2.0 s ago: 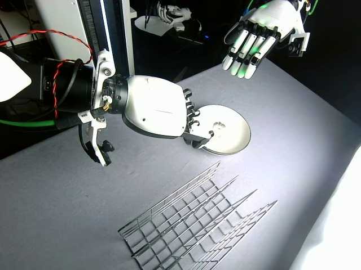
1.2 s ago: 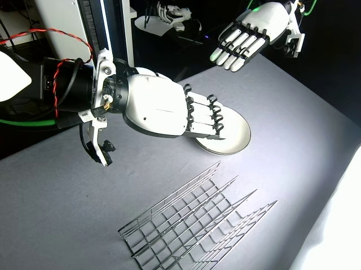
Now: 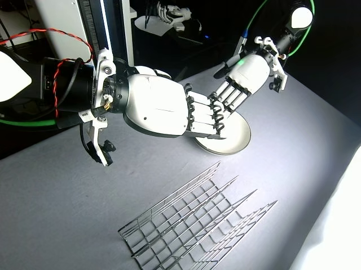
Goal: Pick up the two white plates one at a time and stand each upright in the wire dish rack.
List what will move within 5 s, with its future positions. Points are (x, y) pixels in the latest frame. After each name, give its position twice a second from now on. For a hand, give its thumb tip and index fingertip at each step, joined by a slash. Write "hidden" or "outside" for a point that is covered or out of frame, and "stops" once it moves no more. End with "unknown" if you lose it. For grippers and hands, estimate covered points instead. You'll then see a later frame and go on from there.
white plate: (222, 129) (222, 129) (222, 129) (221, 129) (218, 130) (214, 132) (210, 134) stops
left robot hand: (174, 84)/(223, 107) (175, 84)/(223, 107) (165, 96)/(214, 111) (160, 108)/(214, 112) (157, 121)/(217, 113) (154, 140)/(210, 115) (153, 154)/(204, 118) (161, 148)/(207, 118) (174, 146)/(211, 122) (184, 143)/(214, 124) (189, 139)/(215, 122)
right robot hand: (215, 77)/(209, 103) (223, 85)/(219, 114) (226, 87)/(222, 117) (226, 89)/(221, 120) (222, 91)/(217, 122) (217, 94)/(210, 125) (213, 97)/(205, 127) stops

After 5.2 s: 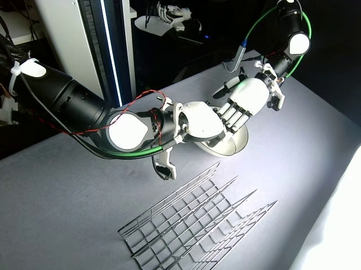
white plate: (210, 133) (209, 130) (214, 124) (223, 115) (235, 111) (236, 126) (248, 136) (254, 148) (240, 170) (223, 190) (209, 206)
left robot hand: (191, 138)/(215, 121) (189, 137)/(222, 117) (197, 126)/(232, 106) (210, 112)/(244, 93) (225, 103)/(256, 86) (227, 112)/(260, 100) (240, 120)/(275, 113) (247, 130)/(284, 122) (233, 150)/(270, 142) (215, 172)/(250, 167) (201, 190)/(230, 191)
right robot hand: (214, 97)/(207, 127) (228, 86)/(229, 118) (241, 71)/(250, 102) (250, 58)/(263, 91) (250, 56)/(262, 96) (243, 64)/(255, 103) (238, 68)/(250, 106) (233, 71)/(243, 109) (225, 77)/(234, 111) (221, 81)/(228, 113) (221, 83)/(226, 115)

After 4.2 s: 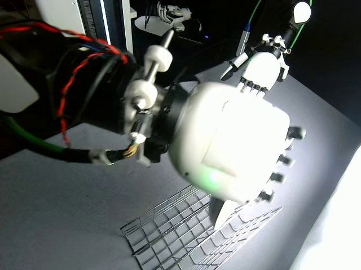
white plate: (232, 181) (218, 197) (203, 212) (194, 222) (191, 222) stops
white plate: (219, 130) (219, 130) (219, 130) (219, 130) (219, 130) (222, 130) (228, 130) stops
wire dish rack: (197, 224) (195, 223) (193, 221) (191, 220) (189, 218) stops
left robot hand: (224, 161)/(261, 153) (210, 179)/(242, 177) (195, 198)/(223, 201) (185, 207)/(215, 215) (180, 202)/(227, 217) (183, 177)/(239, 185) (193, 139)/(253, 132) (193, 127)/(249, 110) (188, 132)/(234, 110) (186, 135)/(224, 112) (194, 140)/(228, 117)
right robot hand: (222, 79)/(230, 112) (221, 81)/(227, 114) (220, 84)/(225, 115) (220, 85)/(224, 117) (220, 86)/(224, 117) (218, 86)/(222, 117) stops

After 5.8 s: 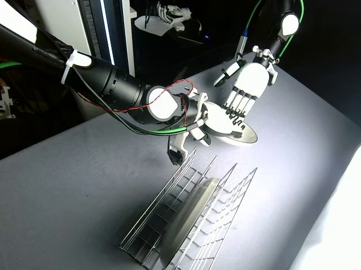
white plate: (190, 222) (190, 222) (191, 222) (191, 222) (191, 222) (191, 222) (191, 222) (191, 222) (191, 222) (194, 224) (199, 227)
white plate: (230, 130) (230, 128) (228, 124) (223, 119) (220, 112) (225, 101) (228, 95) (219, 109) (210, 123) (203, 157) (199, 178)
left robot hand: (208, 145)/(237, 123) (208, 134)/(234, 120) (207, 126)/(232, 112) (206, 118)/(233, 104) (206, 108)/(236, 94) (213, 93)/(241, 82) (217, 84)/(244, 74) (208, 97)/(237, 89) (199, 110)/(231, 104) (194, 142)/(227, 140) (192, 163)/(226, 162)
right robot hand: (215, 86)/(220, 118) (215, 86)/(221, 117) (222, 85)/(230, 117) (235, 81)/(246, 113) (248, 77)/(260, 109) (248, 75)/(259, 108) (248, 73)/(257, 107) (246, 74)/(256, 107) (244, 75)/(254, 107) stops

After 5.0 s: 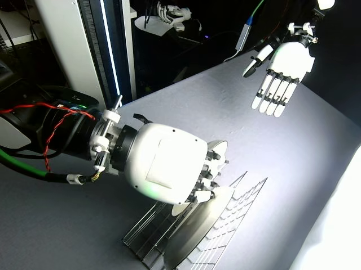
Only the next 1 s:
left robot hand: (192, 163)/(226, 162) (190, 157)/(238, 155) (190, 136)/(256, 129)
right robot hand: (244, 76)/(253, 108) (243, 76)/(253, 108) (239, 74)/(245, 105)

